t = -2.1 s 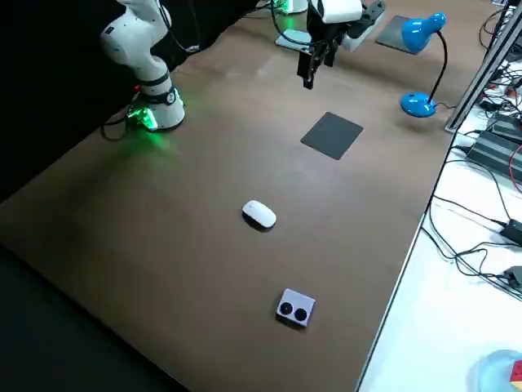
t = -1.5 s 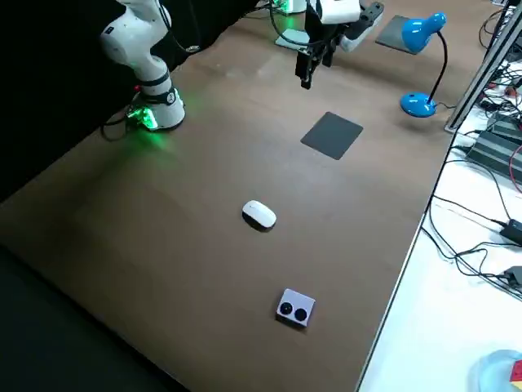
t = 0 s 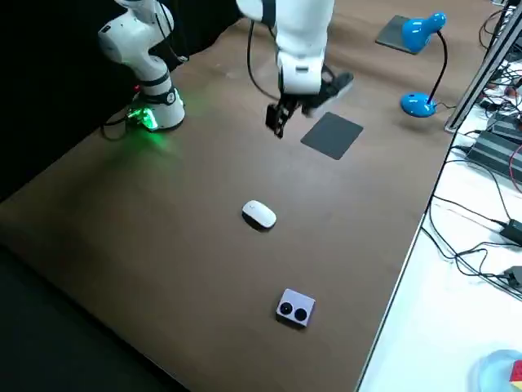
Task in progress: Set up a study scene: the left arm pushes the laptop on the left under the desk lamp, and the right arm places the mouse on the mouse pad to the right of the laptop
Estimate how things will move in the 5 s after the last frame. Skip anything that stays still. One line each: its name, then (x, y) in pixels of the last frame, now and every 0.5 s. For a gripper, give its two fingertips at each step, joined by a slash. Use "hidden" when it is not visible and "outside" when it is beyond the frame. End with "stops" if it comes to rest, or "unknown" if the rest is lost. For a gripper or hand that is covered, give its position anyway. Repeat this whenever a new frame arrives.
white computer mouse: (259, 215) (259, 215) (259, 215) (259, 215) (259, 215) (259, 216) (266, 209) (282, 191) (299, 173) (313, 157) (327, 142)
closed silver laptop: (405, 34) (405, 34) (405, 34) (405, 34) (405, 35) (405, 35) (404, 38) (399, 42) (395, 47) (390, 52) (386, 58)
left gripper: (279, 137)/(297, 114) (269, 163)/(286, 139) (258, 188)/(275, 165) (251, 209)/(268, 186) (250, 219)/(267, 197) (250, 223)/(266, 204) (257, 219)/(272, 201) (275, 200)/(288, 185) (292, 181)/(303, 168) (308, 165)/(317, 152) (322, 149)/(331, 137)
right gripper: outside outside outside (416, 11)/(434, 14) (413, 15)/(432, 18) (412, 17)/(431, 21) (410, 21)/(429, 25) (406, 26)/(425, 31) (403, 31)/(422, 36) (398, 36)/(418, 42) (393, 41)/(413, 47)

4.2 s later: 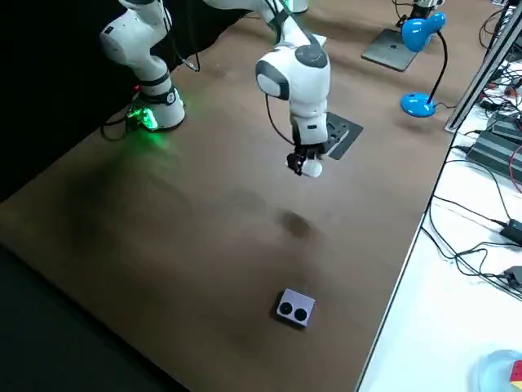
white computer mouse: (305, 166) (319, 151) (333, 137) (341, 131) stops
closed silver laptop: (393, 49) (389, 55) (384, 61) (380, 66) (375, 70) (370, 74) (367, 78) (364, 81) (361, 84) stops
left gripper: (299, 174)/(309, 161) (314, 159)/(323, 146) (328, 143)/(337, 132) (336, 137)/(345, 126) (338, 137)/(346, 126) (336, 137)/(346, 125) (334, 137)/(345, 124) (332, 137)/(345, 123) (338, 134)/(352, 118) (326, 126)/(343, 108) (307, 115)/(326, 95)
right gripper: (401, 33)/(421, 38) (396, 38)/(416, 44) (391, 43)/(411, 49) (387, 47)/(407, 54) (383, 51)/(402, 57) (379, 54)/(399, 60) (375, 57)/(395, 63) (370, 60)/(391, 66) (368, 62)/(388, 68) (380, 49)/(401, 54) (399, 30)/(419, 34)

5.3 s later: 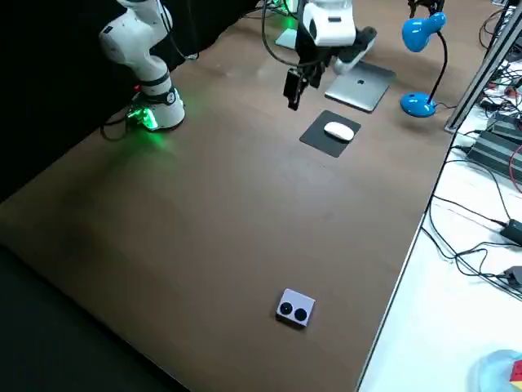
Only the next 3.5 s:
left gripper: (294, 109)/(315, 87) (289, 101)/(310, 79) (284, 94)/(305, 72) (284, 90)/(305, 68) (284, 86)/(306, 64) (284, 82)/(306, 60) stops

